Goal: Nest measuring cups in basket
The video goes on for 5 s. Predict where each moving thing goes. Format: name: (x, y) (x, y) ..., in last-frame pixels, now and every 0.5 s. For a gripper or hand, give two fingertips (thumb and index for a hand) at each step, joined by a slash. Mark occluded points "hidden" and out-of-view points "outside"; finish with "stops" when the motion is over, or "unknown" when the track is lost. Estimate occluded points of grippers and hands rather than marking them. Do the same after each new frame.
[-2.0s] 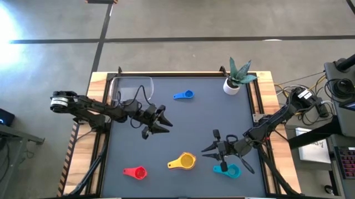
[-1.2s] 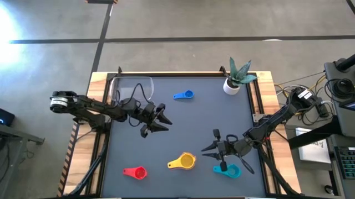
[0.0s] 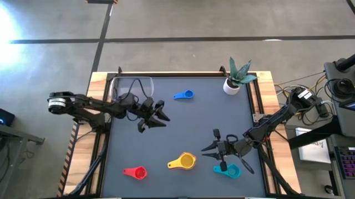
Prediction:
robot's left gripper: (170, 121)/(166, 125) (162, 113)/(158, 118) (166, 127)/(163, 131) (160, 126)/(157, 130) (152, 124)/(150, 128) stops
robot's right gripper: (202, 154)/(201, 152) (202, 154)/(201, 152) (202, 154)/(201, 152) (208, 151)/(208, 148) (217, 156)/(217, 153) (223, 160)/(223, 157) (226, 164)/(226, 158) (230, 174)/(230, 168) (229, 172)/(230, 166) stops

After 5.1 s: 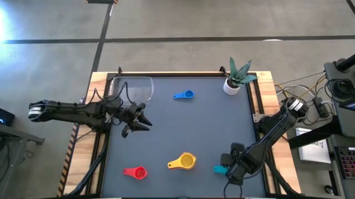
teal measuring cup: (229, 170) (229, 170) (228, 170) (222, 167) (201, 158) (183, 159) stops
robot's left gripper: (152, 126)/(150, 130) (152, 126)/(150, 130) (152, 126)/(150, 130) (152, 126)/(150, 130) (152, 125)/(149, 128) (150, 127)/(147, 130) (149, 127)/(147, 131) (143, 128)/(141, 132) (133, 142)/(132, 147) (130, 149)/(128, 153) (127, 153)/(126, 157)
robot's right gripper: (230, 171)/(231, 164) (231, 169)/(232, 163) (231, 168)/(232, 162) (230, 166)/(230, 166) (204, 150)/(204, 150) (188, 154)/(188, 154) (187, 155)/(185, 153) (191, 152)/(189, 147) (195, 156)/(194, 152) (194, 158)/(193, 154) (194, 158)/(194, 155)

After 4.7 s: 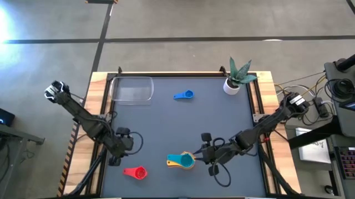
red measuring cup: (136, 172) (136, 172) (136, 172) (136, 172) (141, 170) (146, 166) (156, 160) (168, 154) (183, 154) (183, 157) (181, 159)
robot's left gripper: (129, 151)/(128, 155) (124, 155)/(124, 159) (125, 155)/(123, 164) (130, 167)/(128, 176) (132, 166)/(130, 177) (136, 164)/(136, 169) (151, 158)/(151, 158) (160, 149)/(160, 149) (176, 149)/(176, 149) (176, 152)/(176, 152) (175, 153)/(174, 159)
robot's right gripper: (194, 158)/(193, 155) (195, 158)/(194, 155) (198, 157)/(198, 154) (199, 158)/(198, 155) (198, 157)/(198, 155) (199, 157)/(198, 154) (204, 149)/(204, 146) (207, 146)/(206, 143) stops

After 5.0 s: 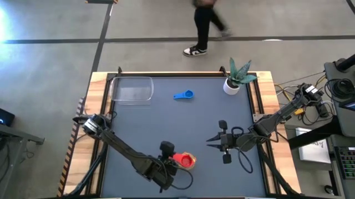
human hand: outside outside outside outside (175, 198)/(173, 191) (175, 198)/(173, 190) (173, 198)/(171, 189) (170, 198)/(168, 189) (168, 198)/(166, 190) (167, 198)/(164, 191) (165, 198)/(162, 193)
robot's left gripper: (175, 153)/(174, 159) (172, 146)/(171, 156) (177, 106)/(178, 115) (183, 87)/(184, 96) (191, 81)/(193, 90) (190, 80)/(192, 89) (188, 80)/(190, 89) (185, 80)/(187, 88) (182, 87)/(183, 96) (181, 88)/(182, 97) (180, 89)/(181, 97)

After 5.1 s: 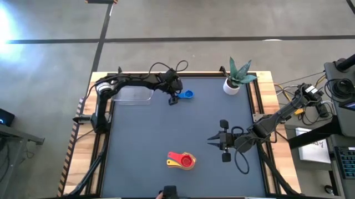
blue measuring cup: (184, 95) (184, 95) (184, 95) (184, 94) (184, 92) (186, 93) (182, 103) (172, 119) (164, 141) (163, 152) (167, 157)
robot's left gripper: (180, 89)/(180, 98) (179, 91)/(180, 99) (179, 91)/(180, 99) (179, 91)/(179, 99) (179, 91)/(180, 95) (180, 93)/(181, 96) (177, 101)/(177, 106) (166, 118)/(165, 123) (160, 138)/(158, 143) (153, 154)/(150, 158) (161, 153)/(158, 159)
robot's right gripper: (208, 143)/(207, 140) (208, 143)/(208, 140) (208, 141)/(208, 139) (208, 141)/(208, 139) (208, 141)/(208, 139) (208, 141)/(208, 139) (210, 141)/(210, 139) (219, 134)/(219, 131) (222, 131)/(222, 128) (221, 127)/(221, 125) (221, 126)/(221, 124)

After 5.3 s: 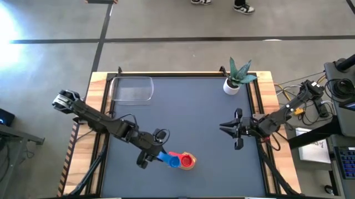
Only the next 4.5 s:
blue measuring cup: (170, 160) (178, 161) (185, 161) (183, 158) stops
robot's left gripper: (166, 155)/(163, 160) (175, 156)/(172, 161) (180, 156)/(178, 161) (176, 151)/(175, 156) (177, 151)/(175, 159) (179, 145)/(176, 155) (171, 130)/(171, 137) (171, 131)/(171, 136) (173, 136)/(173, 139) (173, 137)/(173, 140)
robot's right gripper: (220, 127)/(220, 125) (219, 129)/(219, 126) (219, 129)/(219, 127) (219, 129)/(219, 127) (219, 129)/(219, 127) (219, 129)/(219, 127) (208, 143)/(208, 140) (193, 163)/(192, 160) (186, 171)/(186, 168) (187, 170)/(186, 167)

